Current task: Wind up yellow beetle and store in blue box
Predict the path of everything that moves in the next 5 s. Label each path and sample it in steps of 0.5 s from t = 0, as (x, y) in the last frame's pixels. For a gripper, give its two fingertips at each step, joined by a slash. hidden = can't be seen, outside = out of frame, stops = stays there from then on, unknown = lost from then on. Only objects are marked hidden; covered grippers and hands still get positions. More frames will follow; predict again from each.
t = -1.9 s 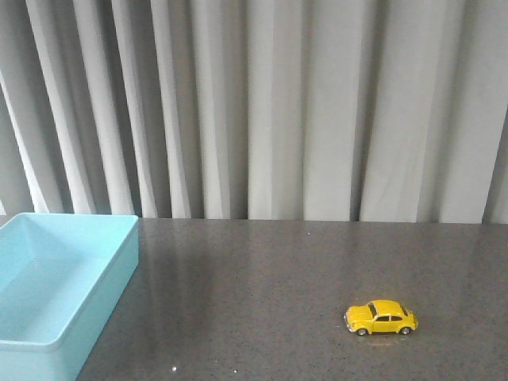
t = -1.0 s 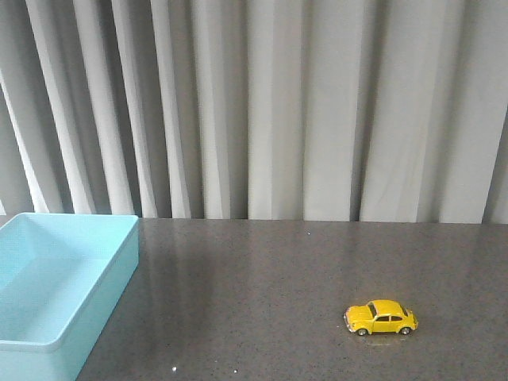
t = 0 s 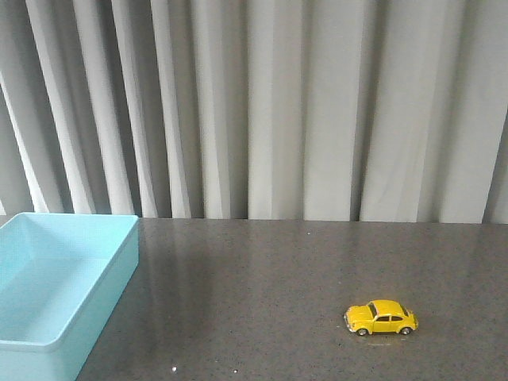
yellow toy beetle car: (381, 317) (381, 317) (381, 317) (381, 317) (381, 317) (380, 317) (379, 317) (378, 317) (397, 317) (429, 318) (460, 318)
robot's right gripper: outside outside outside outside (474, 346)/outside (400, 303)/(439, 299) (376, 301)/(411, 299) (368, 313)/(401, 310) (379, 313)/(412, 317) (425, 311)/(460, 317) (461, 309)/(496, 317)

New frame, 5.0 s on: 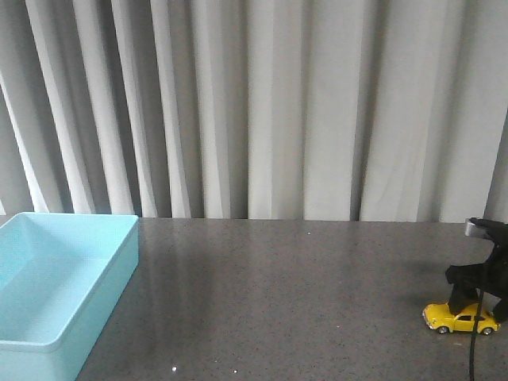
yellow toy beetle car: (461, 318) (377, 314) (228, 314) (158, 314) (157, 314) (157, 314) (156, 315) (155, 316) (153, 317) (154, 273) (83, 246)
robot's left gripper: outside outside outside outside (41, 299)/(66, 322) (115, 269)/(133, 293) (154, 280)/(160, 306) (161, 297)/(165, 322) (161, 310)/(164, 329) (169, 266)/(175, 283) (85, 230)/(102, 241)
robot's right gripper: (461, 309)/(496, 317) (476, 243)/outside (429, 274)/(466, 270) outside outside stops

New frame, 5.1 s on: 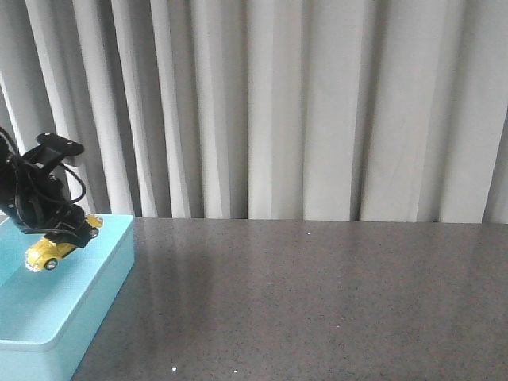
yellow toy beetle car: (63, 242) (51, 276) (41, 303) (44, 306) stops
robot's left gripper: (64, 232)/(83, 240) (51, 275)/(70, 280) (38, 296)/(60, 300) (36, 290)/(64, 295) (23, 254)/(55, 257) outside/(30, 235) outside outside outside outside outside

